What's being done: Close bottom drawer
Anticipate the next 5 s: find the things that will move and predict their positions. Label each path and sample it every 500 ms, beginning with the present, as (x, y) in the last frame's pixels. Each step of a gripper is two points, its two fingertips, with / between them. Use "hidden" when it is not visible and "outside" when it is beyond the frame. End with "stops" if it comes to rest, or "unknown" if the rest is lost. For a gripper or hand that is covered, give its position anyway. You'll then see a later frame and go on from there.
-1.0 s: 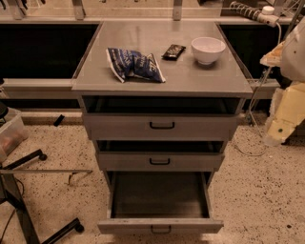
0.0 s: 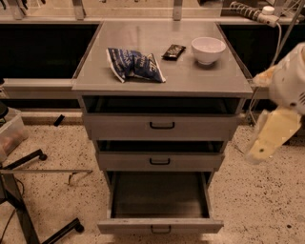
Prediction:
robot gripper: (254, 81)/(252, 160) (227, 123)/(221, 195) (204, 162)/(196, 228) (199, 181)/(190, 242) (200, 188)/(191, 242) (197, 199)/(188, 242) (193, 210)/(185, 242) (189, 218)/(182, 242) (184, 223)/(178, 242) stops

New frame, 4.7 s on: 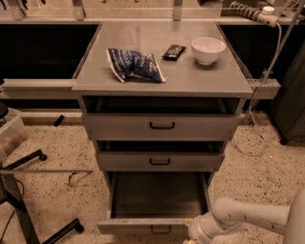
gray drawer with black handle: (160, 204) (160, 204) (160, 204) (160, 204) (160, 204) (160, 197) (159, 191) (159, 186) (159, 184) (158, 183) (158, 181)
robot gripper: (184, 222)/(177, 242) (185, 225)/(178, 242) (187, 229)/(180, 242) (186, 232)/(179, 242) (181, 232)/(174, 242) (176, 226)/(171, 242) (170, 220)/(168, 242) (167, 212)/(165, 242) (166, 201)/(162, 235) (165, 194)/(160, 229) (165, 192)/(160, 227)

